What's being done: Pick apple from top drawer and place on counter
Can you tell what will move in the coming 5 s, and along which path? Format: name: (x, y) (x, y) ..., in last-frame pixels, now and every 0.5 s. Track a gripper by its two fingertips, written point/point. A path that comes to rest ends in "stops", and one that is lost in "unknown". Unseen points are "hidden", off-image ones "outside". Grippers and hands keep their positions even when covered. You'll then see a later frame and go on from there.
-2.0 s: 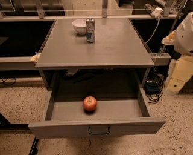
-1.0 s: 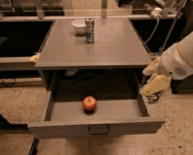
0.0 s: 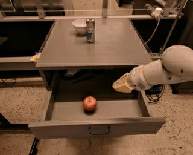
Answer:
robot gripper: (114, 89)/(113, 86) (109, 94)/(108, 91) (101, 97)/(100, 94) (94, 99)/(93, 93) (90, 104)/(89, 89) (88, 106)/(88, 90) (87, 107)/(87, 90) (88, 113)/(87, 89) (89, 114)/(88, 90) (89, 114)/(89, 93) (90, 112)/(90, 94)

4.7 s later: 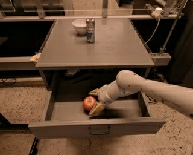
red apple: (90, 104) (91, 103) (95, 101) (103, 89) (109, 79) (114, 69) (111, 60) (104, 53) (100, 51) (97, 50) (96, 51)
robot gripper: (90, 114)/(89, 94) (90, 112)/(91, 94) (93, 110)/(94, 93) (101, 98)/(103, 81) (107, 88)/(109, 70) (111, 78)/(114, 60) (108, 69)/(112, 51) (102, 61)/(106, 45) (98, 58)/(101, 44) (94, 57)/(98, 44) (94, 58)/(98, 44)

